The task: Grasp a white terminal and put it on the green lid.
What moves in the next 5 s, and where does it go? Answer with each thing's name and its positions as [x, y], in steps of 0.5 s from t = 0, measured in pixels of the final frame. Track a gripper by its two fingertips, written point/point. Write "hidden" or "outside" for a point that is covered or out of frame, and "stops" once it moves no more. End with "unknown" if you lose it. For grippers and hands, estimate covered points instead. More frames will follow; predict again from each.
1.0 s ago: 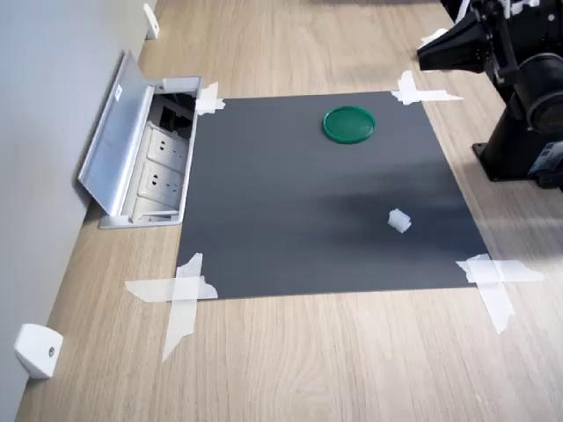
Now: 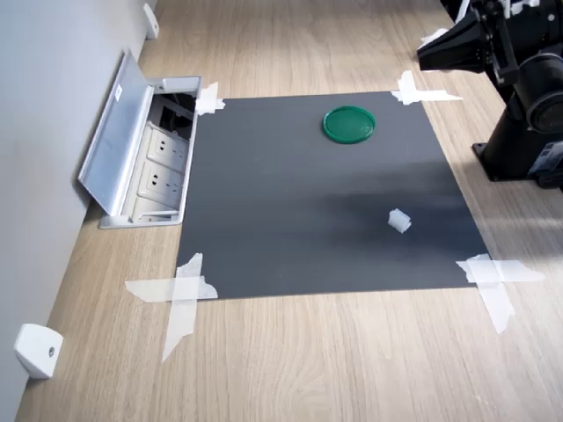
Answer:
gripper: [422, 64]/[422, 64] [424, 70]/[424, 70] [421, 47]/[421, 47] [380, 38]/[380, 38] [434, 107]/[427, 104] [447, 137]/[390, 112] [450, 172]/[395, 148] [432, 204]/[386, 180] [424, 214]/[379, 190] [426, 219]/[381, 198] [414, 226]/[373, 205]

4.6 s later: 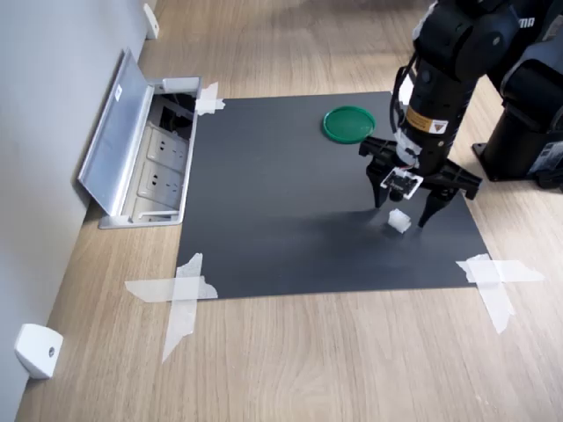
white terminal block: [399, 221] [398, 220] [397, 218] [380, 181] [337, 90] [350, 67] [362, 103] [352, 109] stops
gripper: [424, 222]/[380, 201] [413, 226]/[373, 206] [405, 224]/[386, 213] [394, 190]/[372, 179] [343, 91]/[326, 80] [362, 72]/[347, 63] [366, 109]/[353, 100] [360, 116]/[343, 104] [349, 90]/[325, 64] [350, 13]/[349, 11] [403, 30]/[403, 30]

